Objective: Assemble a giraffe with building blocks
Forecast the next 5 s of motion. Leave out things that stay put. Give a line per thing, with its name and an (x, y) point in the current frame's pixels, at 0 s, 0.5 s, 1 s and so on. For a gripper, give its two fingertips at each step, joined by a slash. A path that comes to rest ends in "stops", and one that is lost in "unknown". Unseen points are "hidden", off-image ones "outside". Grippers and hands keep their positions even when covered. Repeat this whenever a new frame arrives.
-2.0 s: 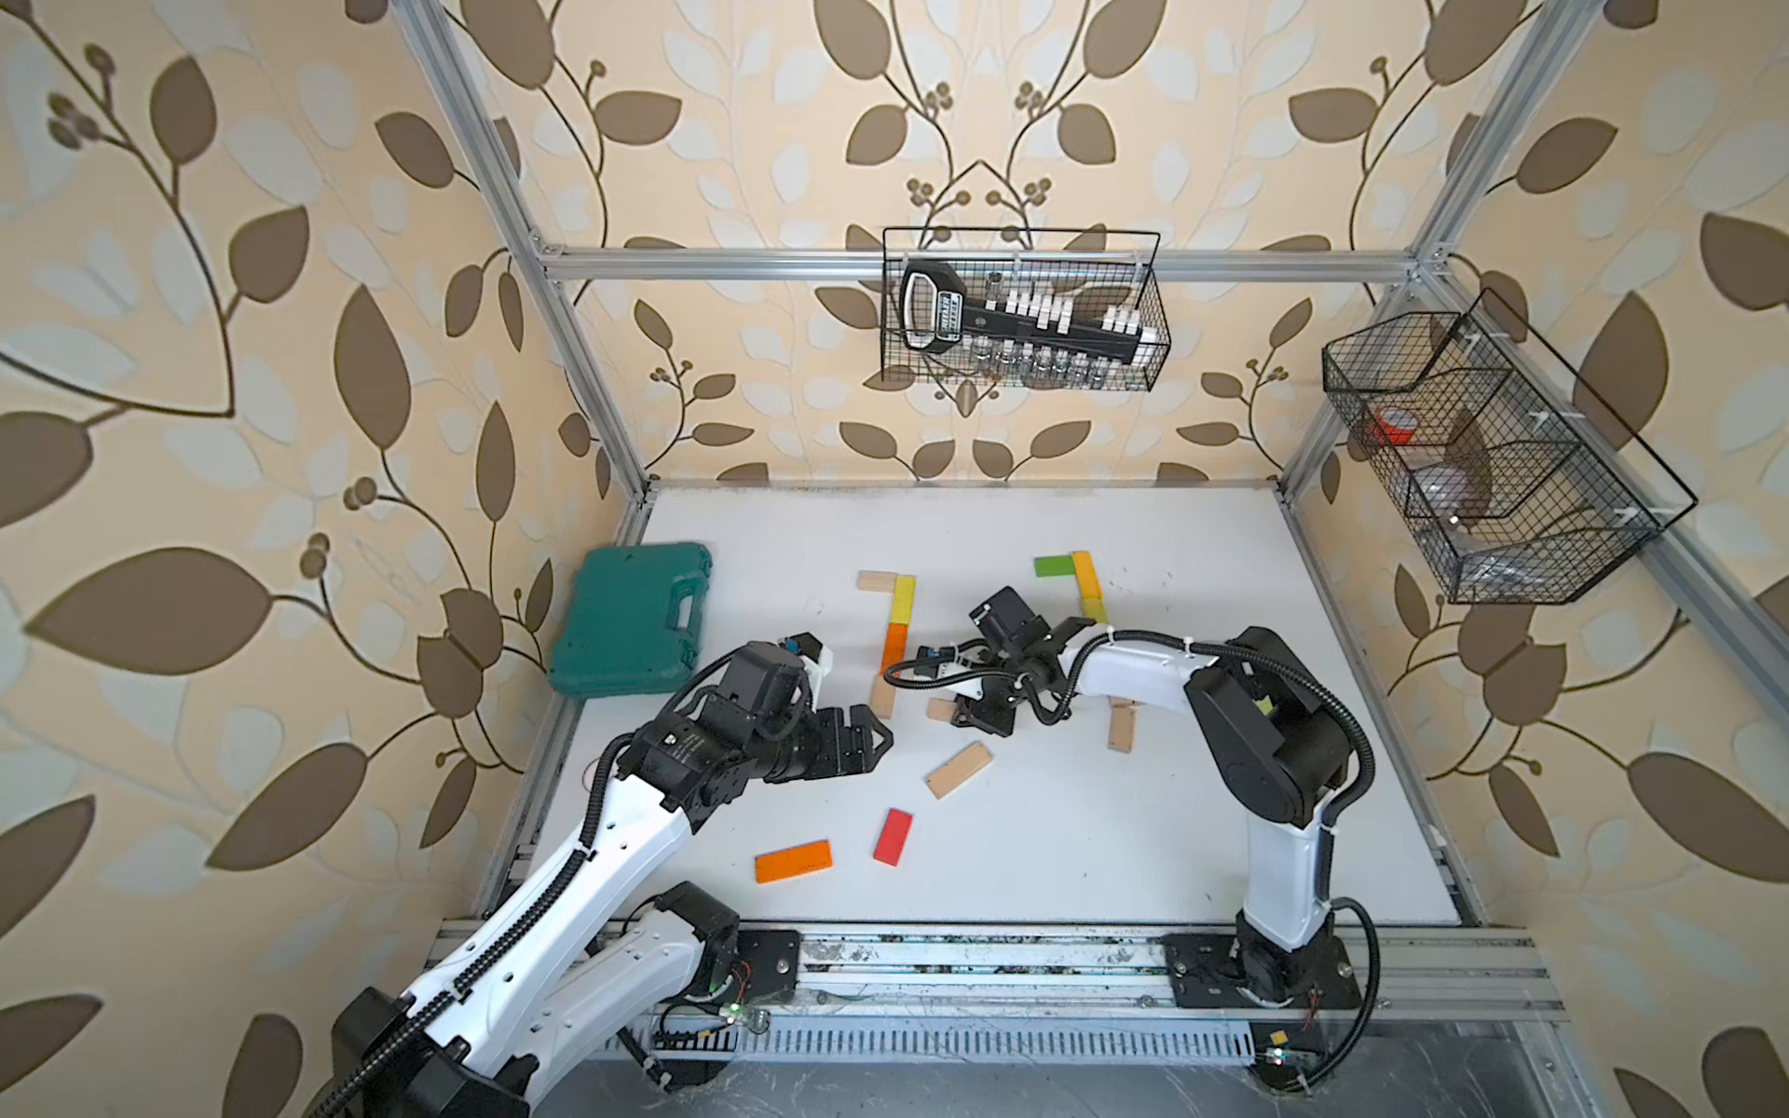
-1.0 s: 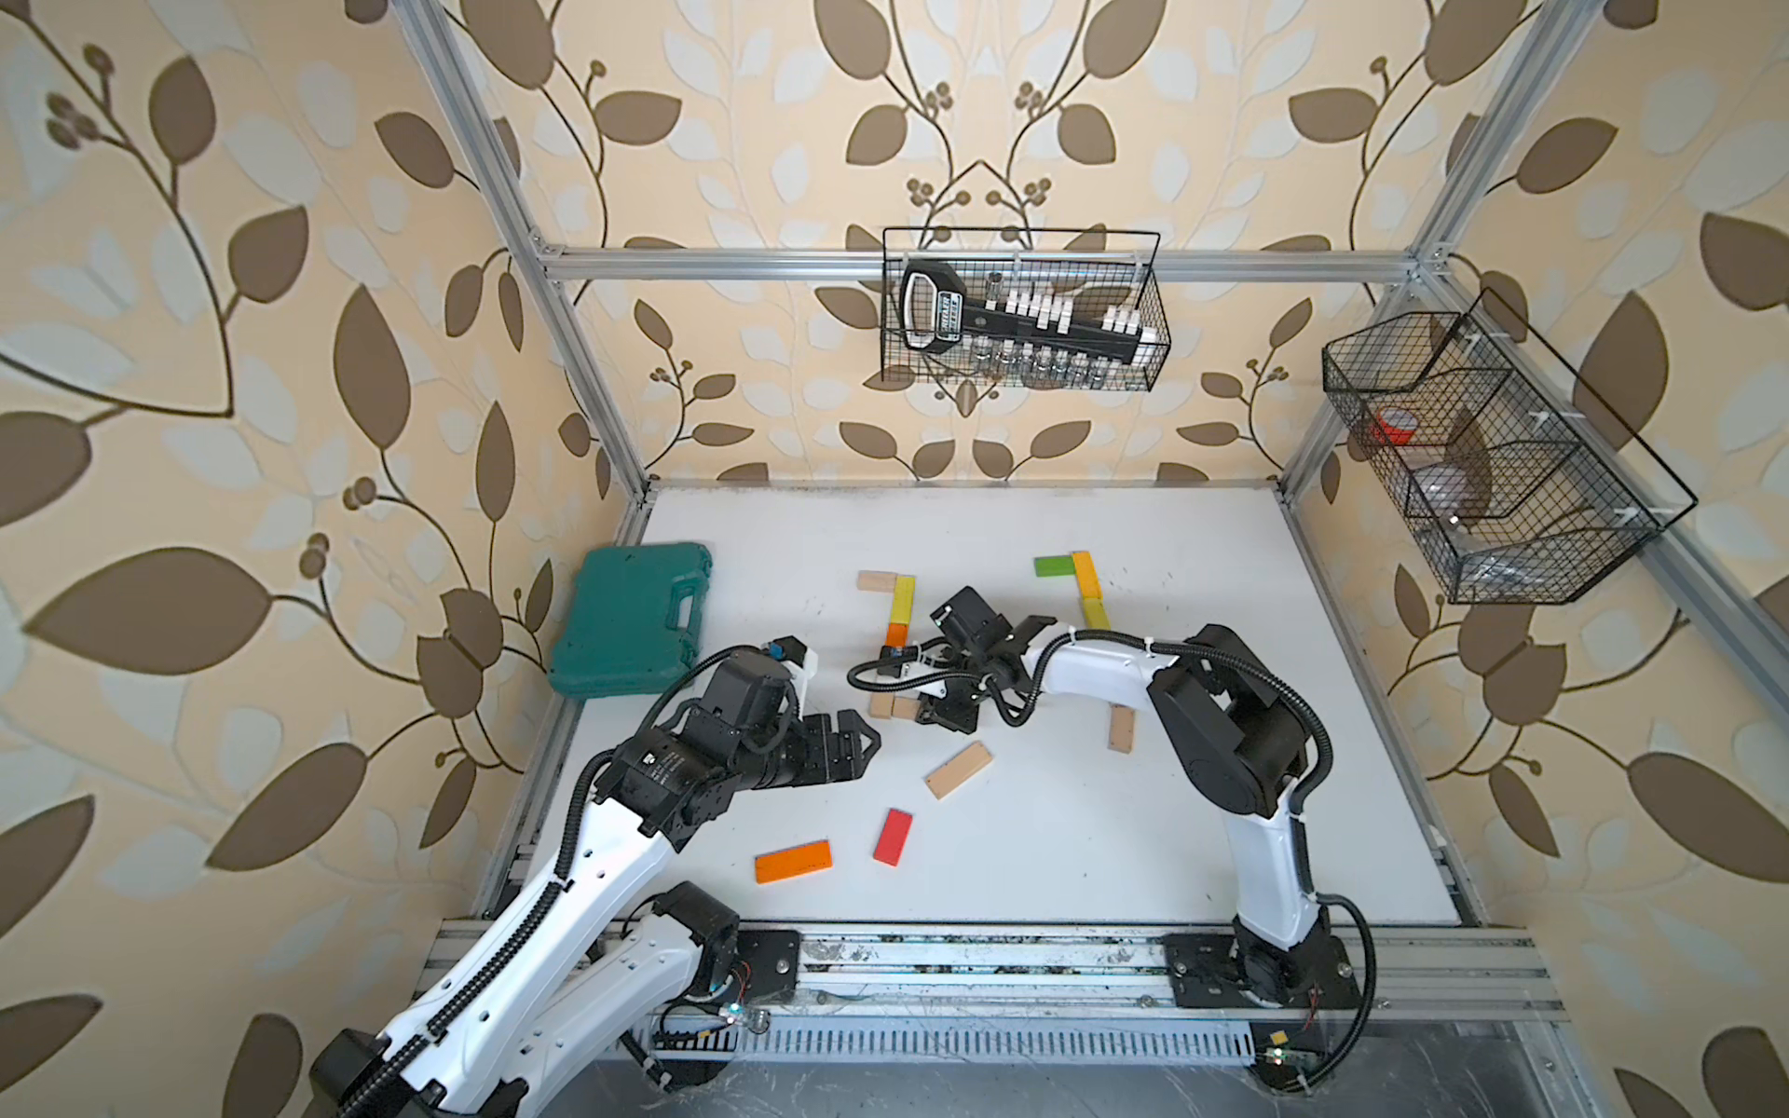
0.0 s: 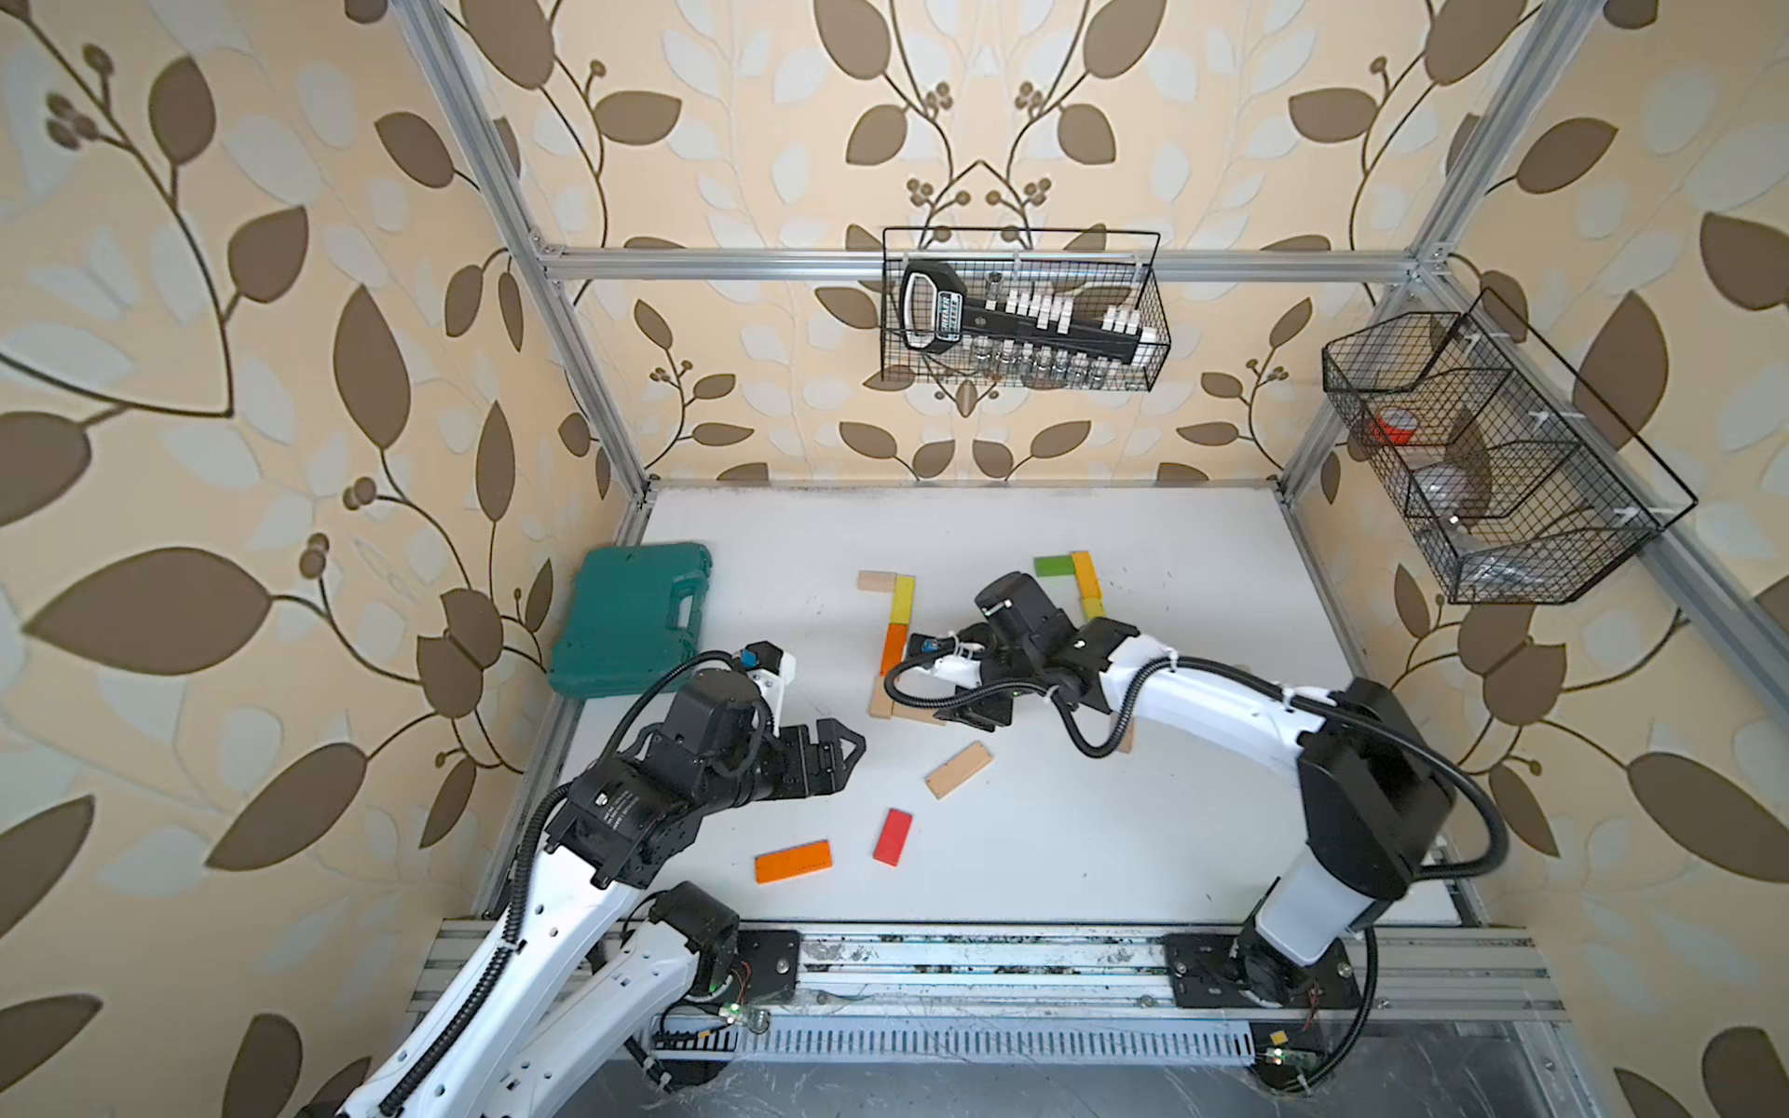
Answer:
red block: (892, 836) (892, 836) (890, 835) (883, 833) (906, 811) (941, 753) (981, 704) (967, 718) stops
robot's left gripper: (799, 751)/(863, 745) (774, 757)/(837, 749) (763, 765)/(827, 754) (757, 766)/(822, 754) (758, 765)/(824, 754) (776, 756)/(840, 744) (793, 750)/(856, 738) (790, 751)/(854, 739) (789, 751)/(852, 739) (787, 751)/(851, 739) (774, 761)/(838, 746)
robot's right gripper: (936, 716)/(941, 667) (928, 832)/(915, 779) (907, 853)/(890, 801) (893, 838)/(887, 814) (906, 824)/(903, 805) (972, 710)/(976, 693) (986, 714)/(990, 699) (974, 731)/(978, 716) (974, 731)/(977, 716) (974, 739)/(980, 710) (982, 709)/(991, 666)

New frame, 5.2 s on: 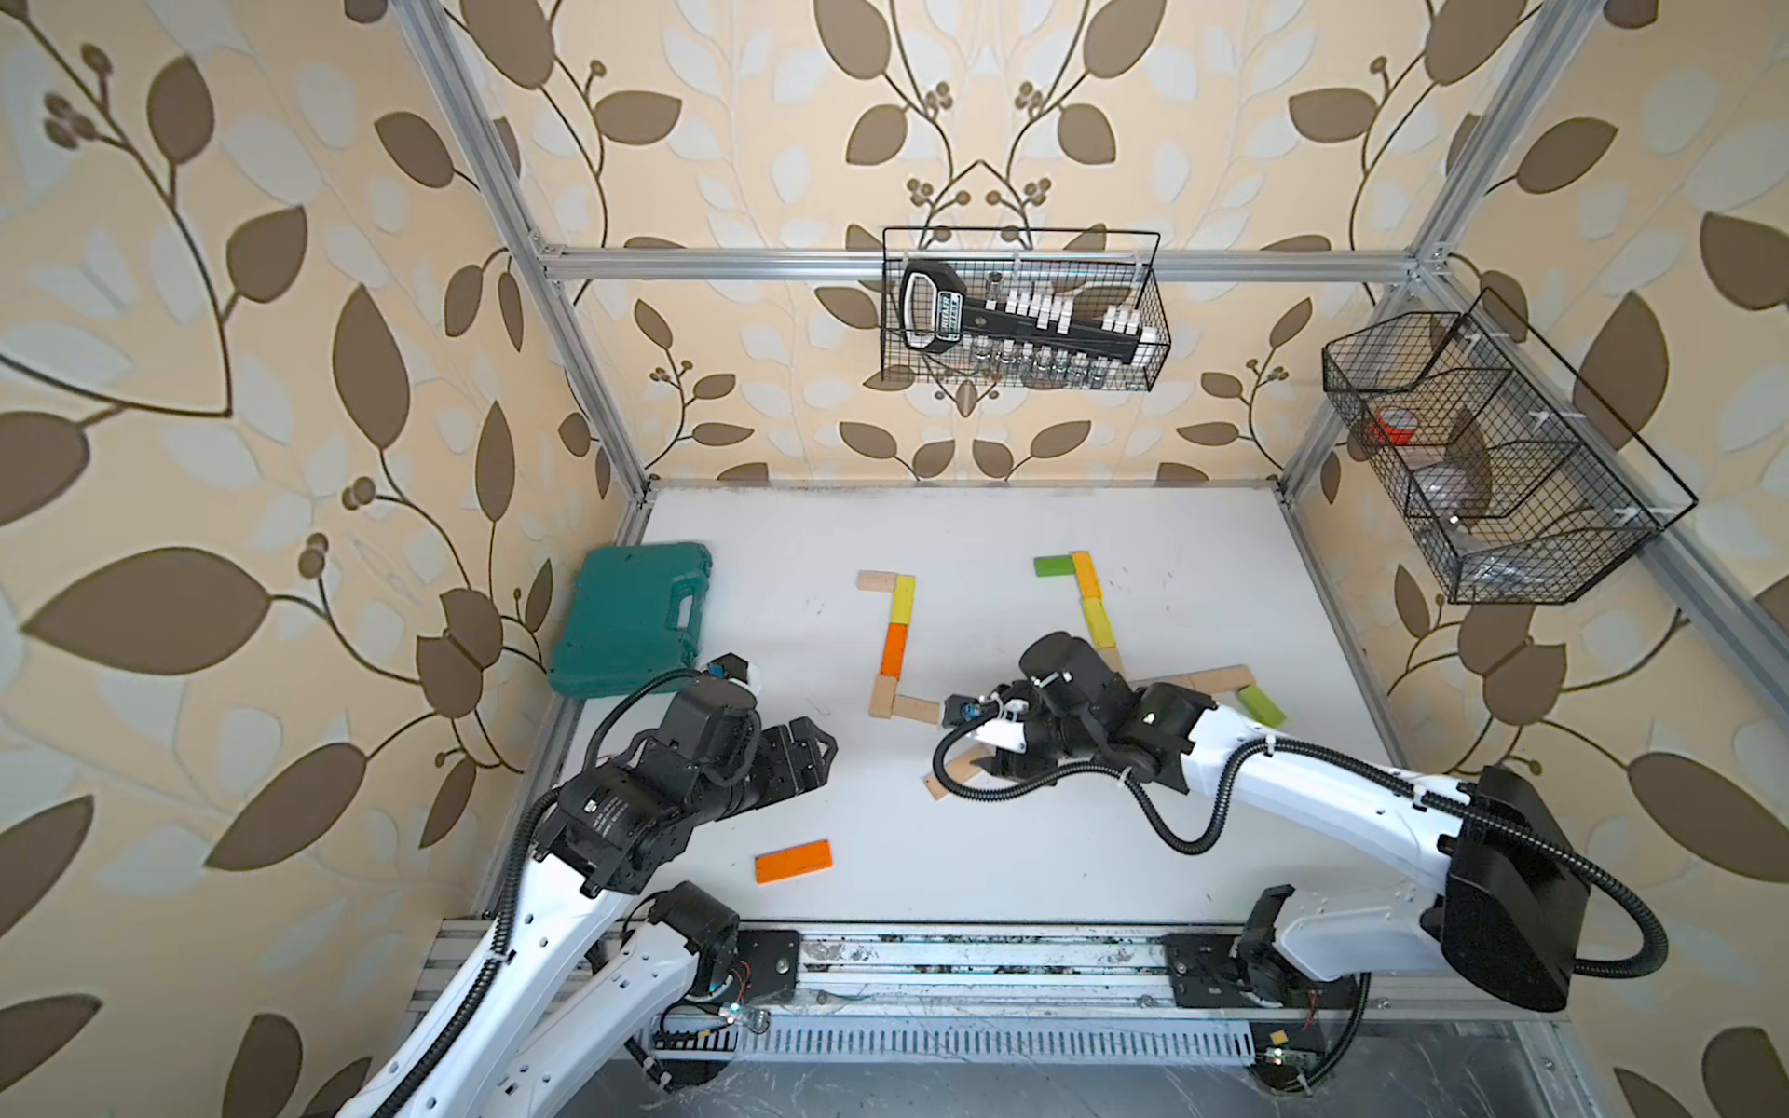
robot's right gripper: (973, 762)/(977, 716) (963, 801)/(959, 756) (959, 796)/(955, 755) (955, 791)/(954, 766) (951, 775)/(961, 759) (1010, 802)/(1028, 803) (974, 792)/(991, 797) (970, 782)/(991, 788) (974, 775)/(1003, 782) (970, 766)/(987, 769) (973, 763)/(990, 766)

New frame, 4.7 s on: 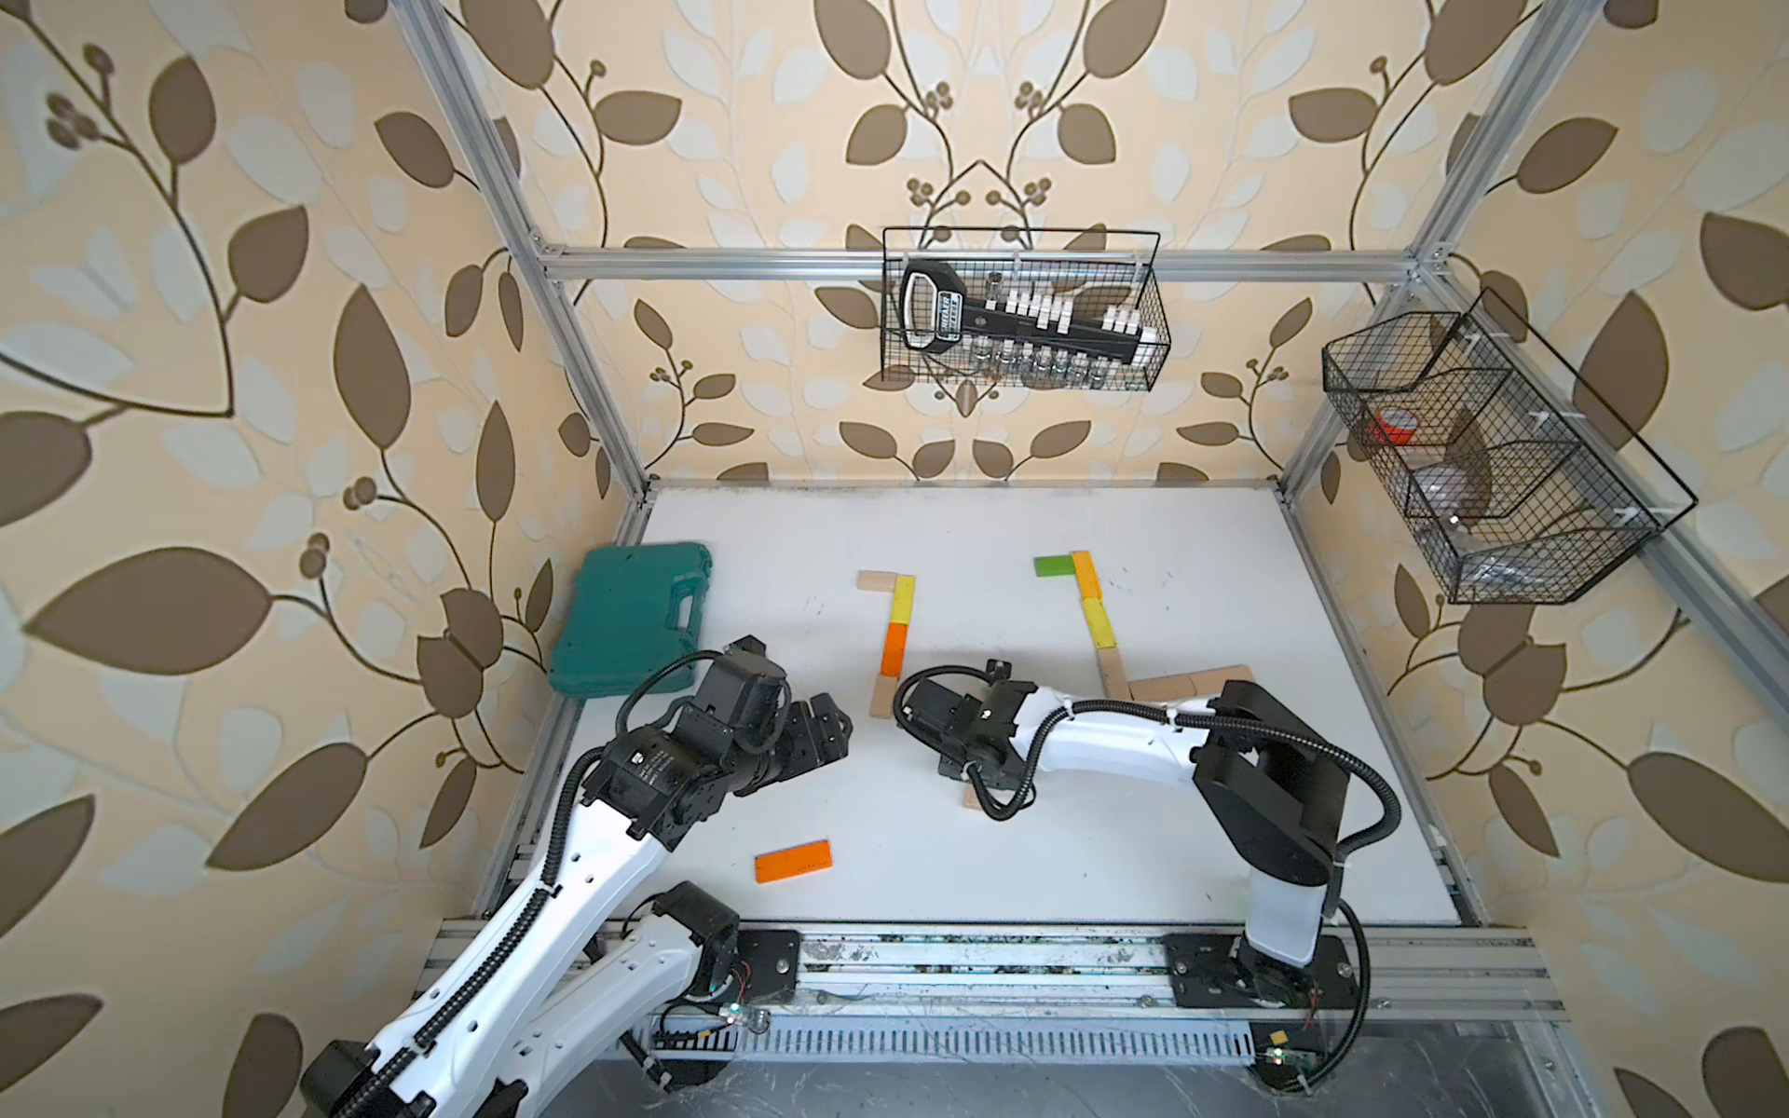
long orange block: (794, 861) (794, 861) (794, 861) (794, 861) (794, 861) (794, 861) (794, 861) (794, 861) (794, 861) (792, 850) (847, 830)
robot's left gripper: (785, 750)/(848, 725) (781, 743)/(845, 717) (780, 742)/(845, 717) (777, 741)/(842, 716) (777, 741)/(842, 716) (766, 755)/(833, 728) (737, 810)/(812, 781) (699, 787)/(777, 742) (671, 800)/(747, 750) stops
robot's right gripper: (973, 759)/(990, 763) (975, 764)/(992, 767) (971, 757)/(989, 759) (968, 753)/(988, 755) (963, 750)/(992, 753) (963, 698)/(1004, 705) (986, 705)/(1024, 687) (840, 859)/(847, 804) (804, 894)/(802, 834) (799, 863)/(804, 822) (857, 843)/(865, 825)

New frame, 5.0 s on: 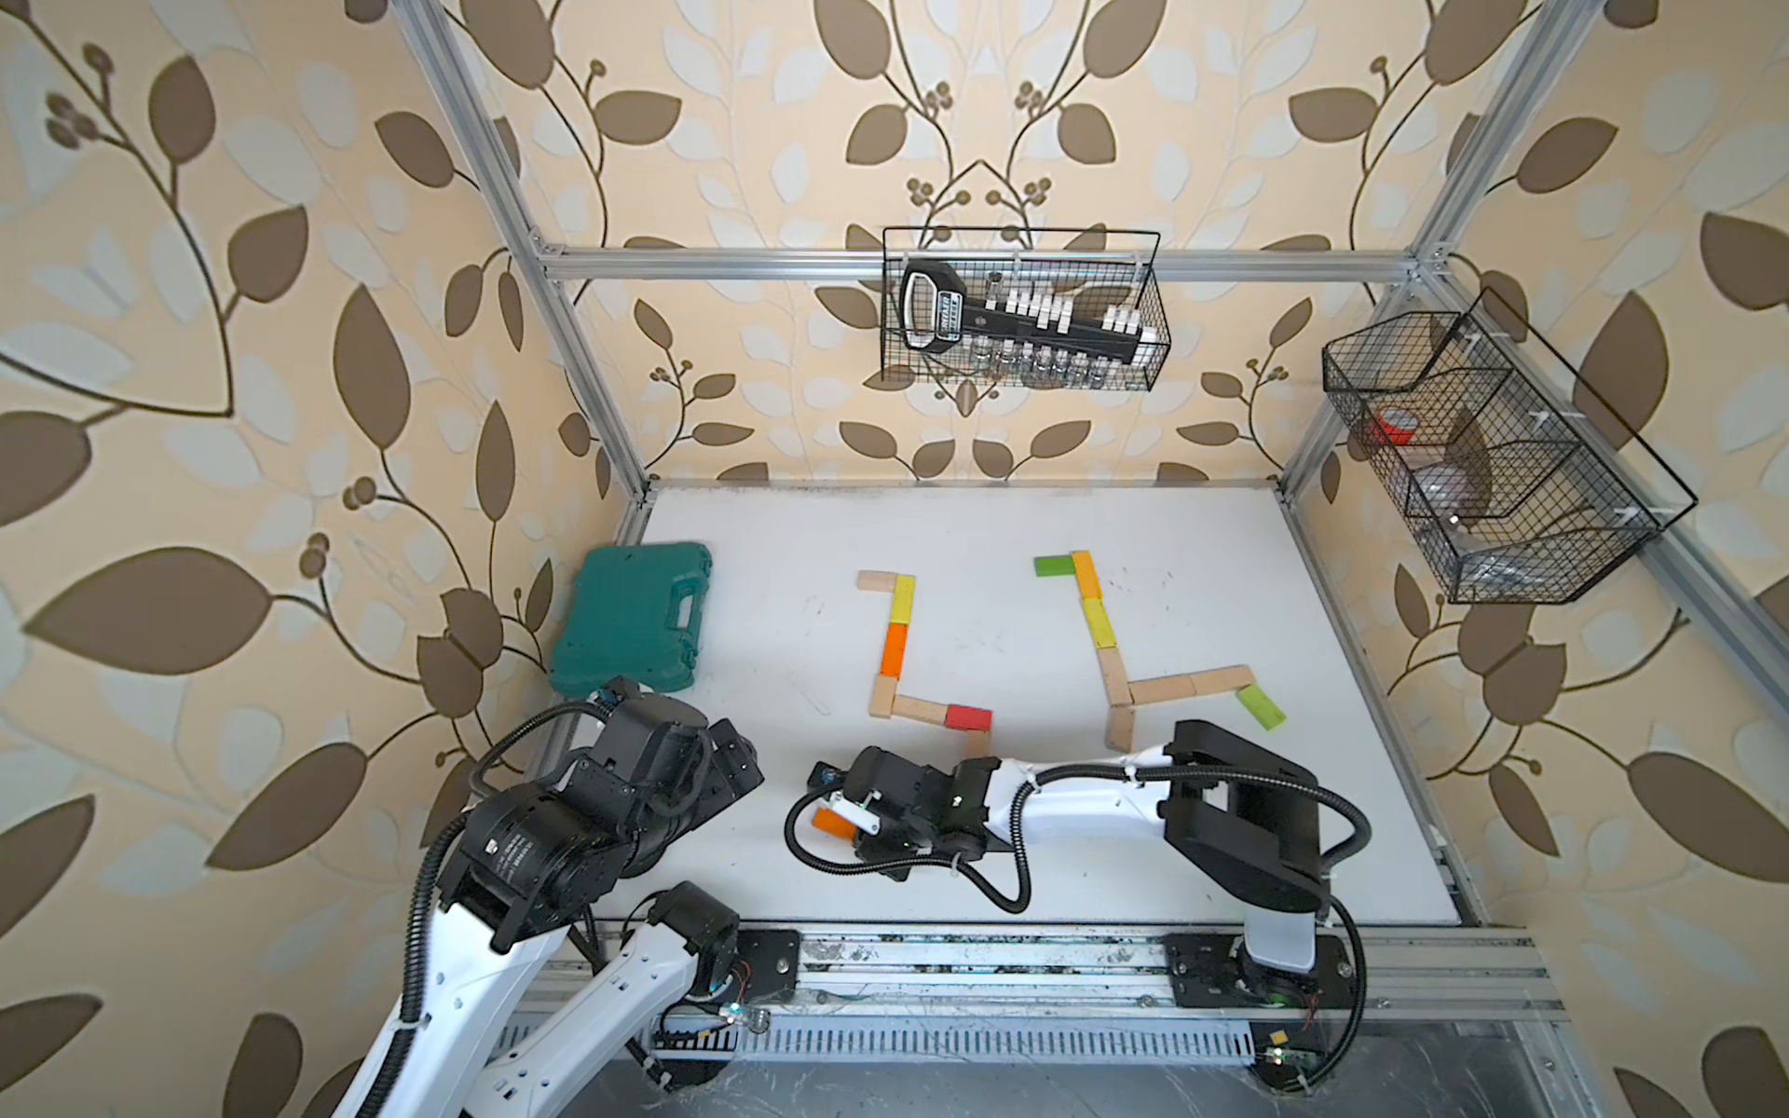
long orange block: (847, 830) (876, 809) (883, 805) (883, 805) (877, 806) (869, 807) (883, 784) (870, 764) stops
robot's left gripper: (677, 799)/(752, 750) (719, 799)/(793, 755) (760, 804)/(834, 769) (838, 819)/(902, 804) (867, 820)/(909, 814) (850, 827)/(872, 827) (867, 798)/(887, 804) (853, 778)/(873, 785) stops
robot's right gripper: (857, 842)/(865, 825) (884, 820)/(899, 811) (888, 821)/(932, 798) (1017, 737)/(1066, 723) (1036, 735)/(1087, 722) (1035, 737)/(1086, 724) (1040, 737)/(1092, 724) (1050, 735)/(1103, 723) stops

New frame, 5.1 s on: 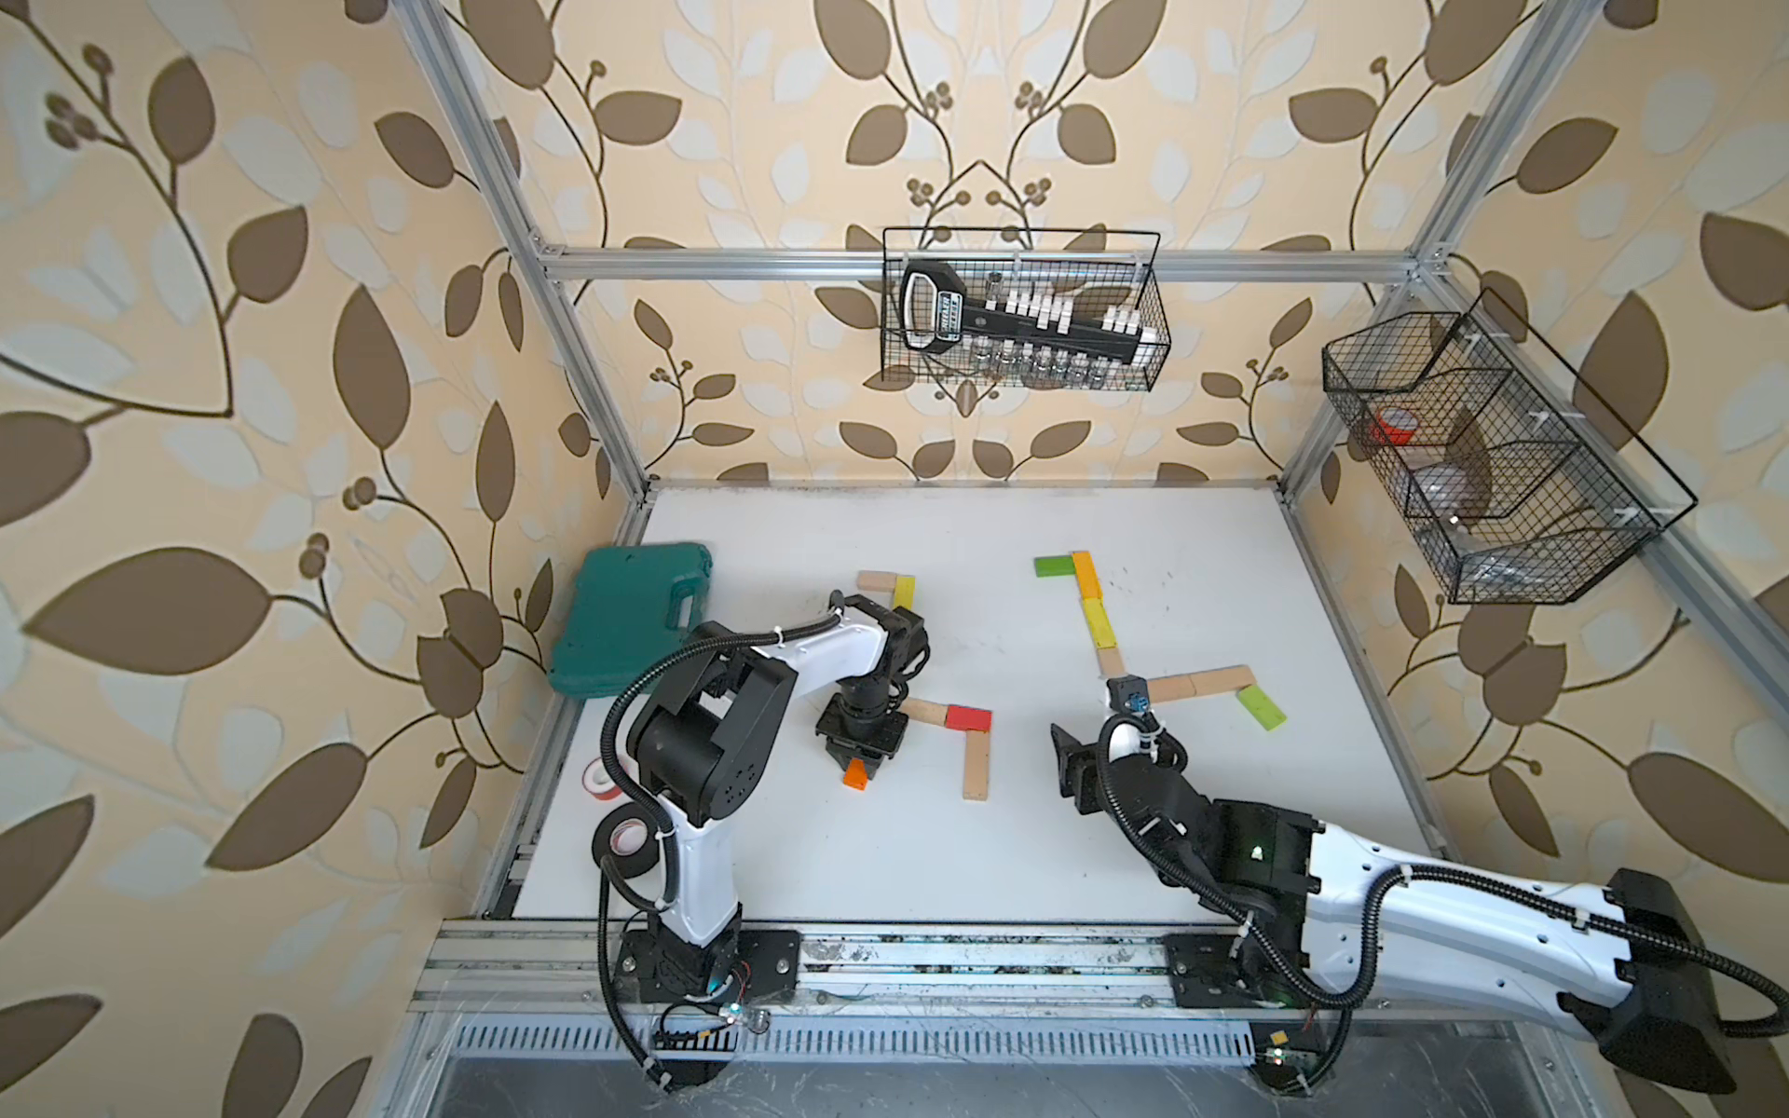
robot's left gripper: (850, 768)/(869, 775) (851, 763)/(870, 769) (851, 762)/(870, 768) (849, 760)/(871, 767) (843, 749)/(878, 760) (798, 644)/(857, 657) (719, 631)/(801, 615) (664, 680)/(735, 645) (661, 697)/(730, 666) (673, 674)/(741, 650) (701, 664)/(768, 652)
robot's right gripper: (1054, 729)/(1110, 717) (1054, 728)/(1111, 717) (1054, 728)/(1111, 717) (1054, 727)/(1110, 716) (1053, 727)/(1109, 716) (1056, 721)/(1115, 708) (1124, 651)/(1187, 654) (1191, 628)/(1261, 642) (1191, 627)/(1260, 640) (1174, 631)/(1241, 639) (1171, 630)/(1241, 635)

